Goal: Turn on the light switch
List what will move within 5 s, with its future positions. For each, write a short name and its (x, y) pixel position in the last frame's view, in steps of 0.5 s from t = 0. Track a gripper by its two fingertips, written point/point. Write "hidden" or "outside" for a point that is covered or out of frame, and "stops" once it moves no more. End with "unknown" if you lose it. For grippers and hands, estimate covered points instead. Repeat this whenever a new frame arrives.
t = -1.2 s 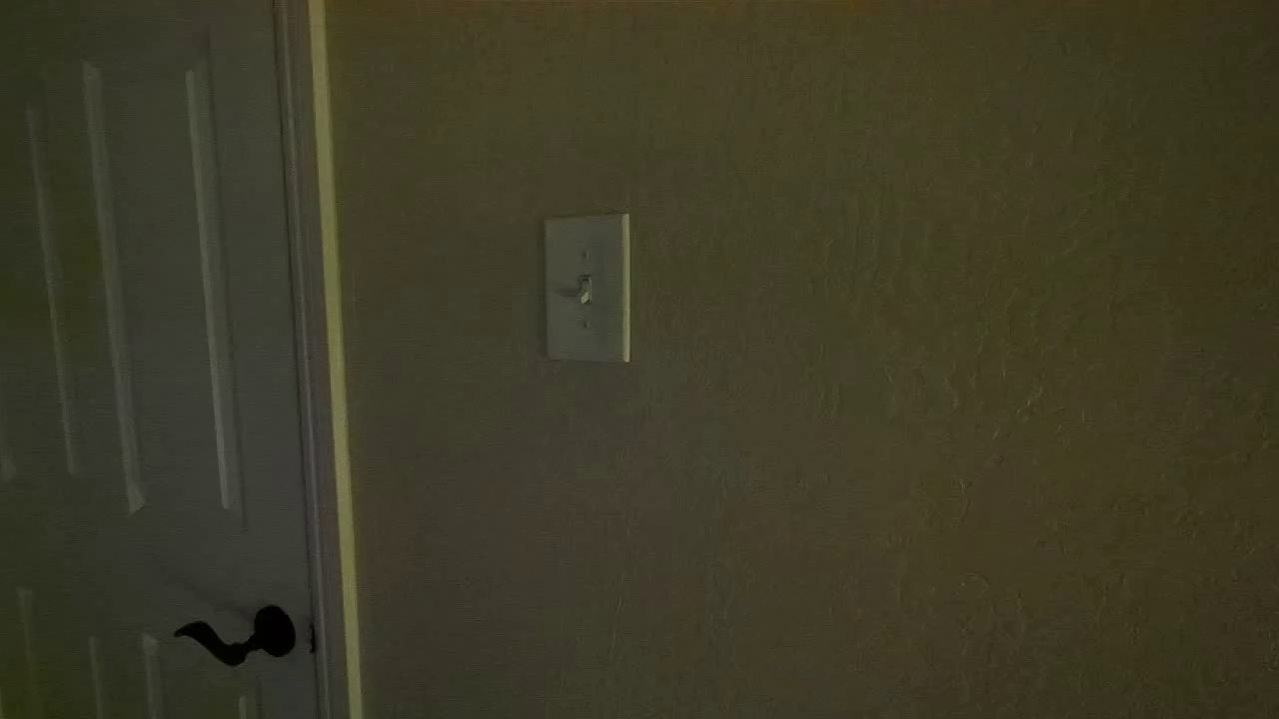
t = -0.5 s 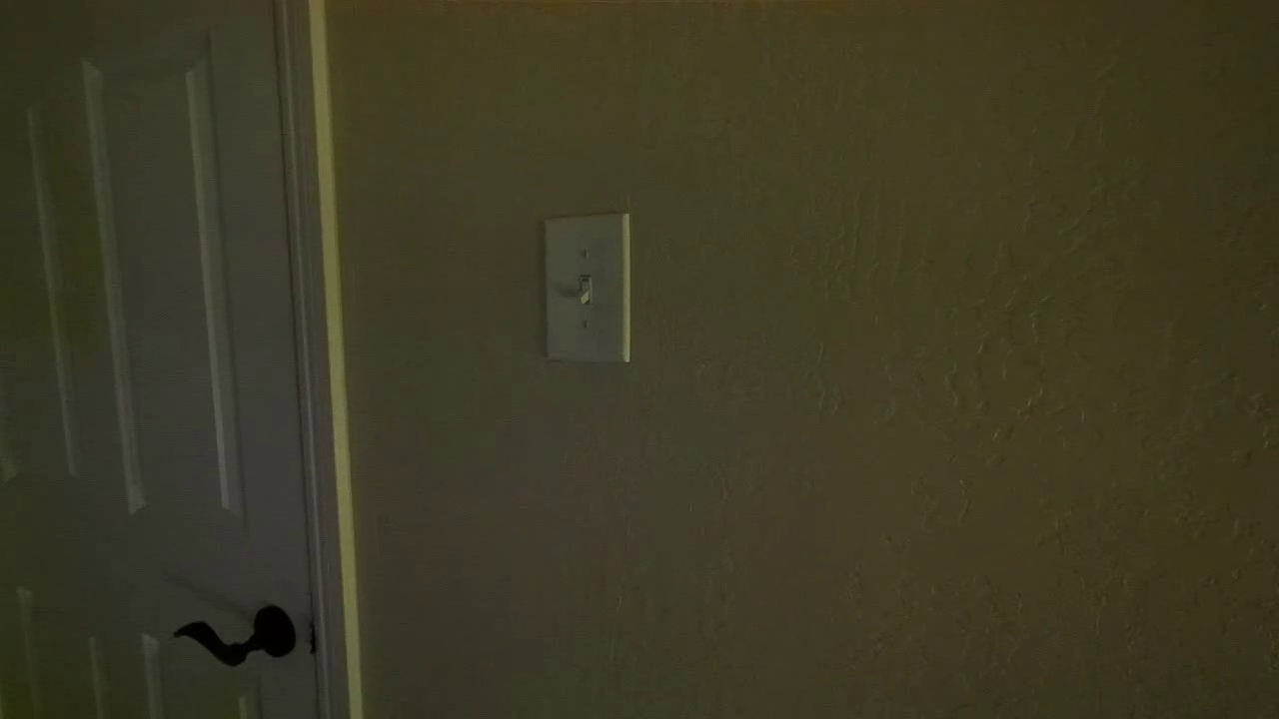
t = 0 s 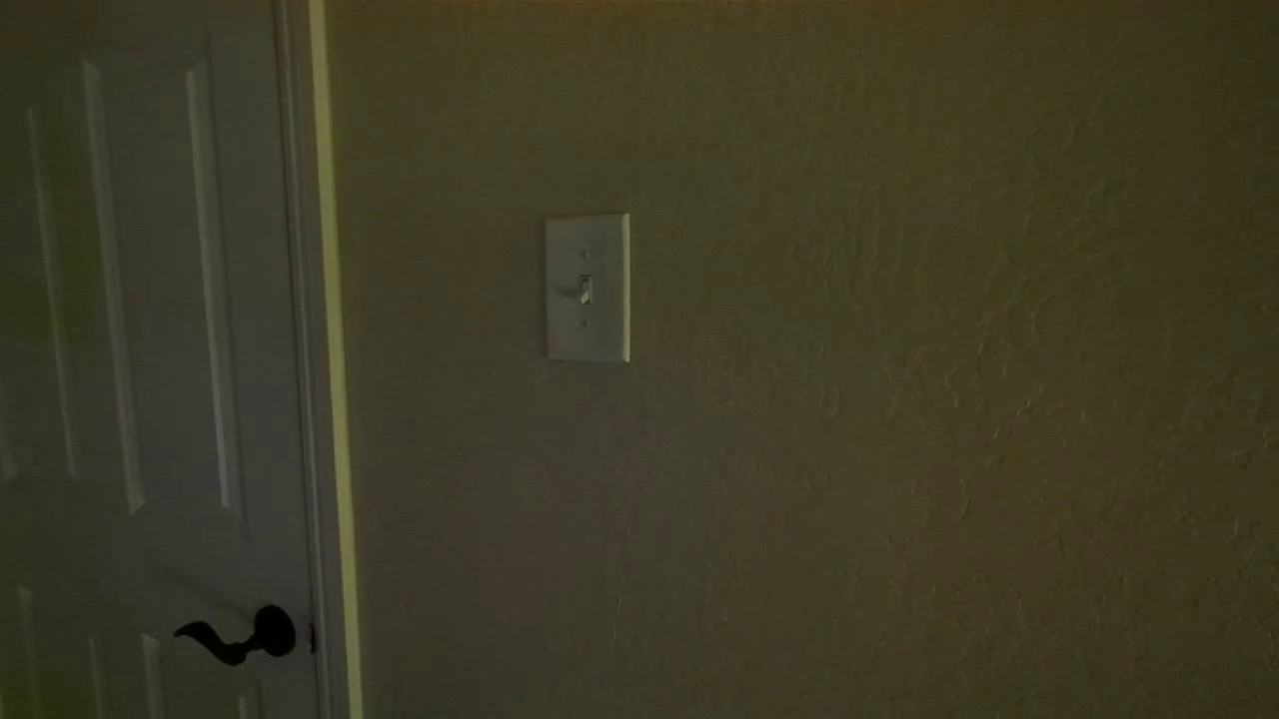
gripper: outside outside (138, 464)/(102, 421) (166, 454)/(120, 417) (372, 398)/(274, 390) (506, 382)/(410, 377) (564, 353)/(508, 355) (571, 346)/(561, 346) (591, 323)/(585, 323) (591, 321)/(586, 322) (597, 291)/(592, 291)

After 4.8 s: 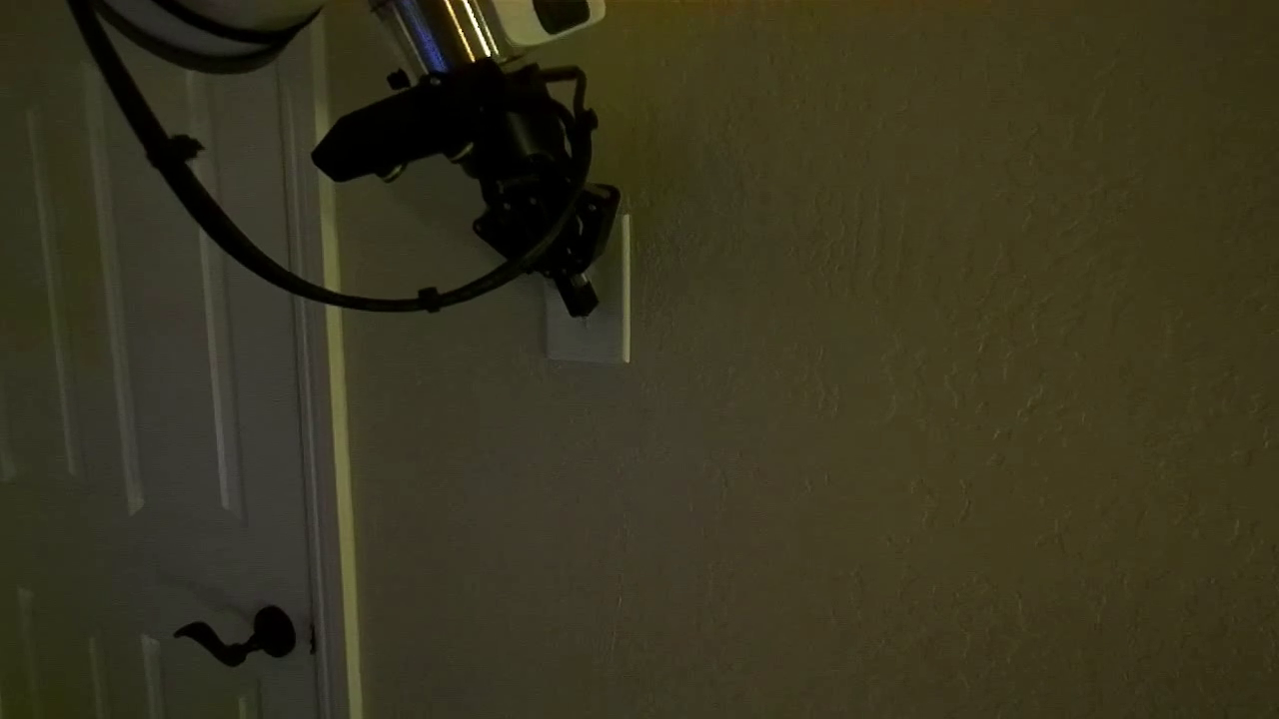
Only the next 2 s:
gripper: (590, 311)/(585, 311) (598, 292)/(593, 292) (537, 381)/(532, 381) (454, 435)/(433, 433) (441, 439)/(379, 431)

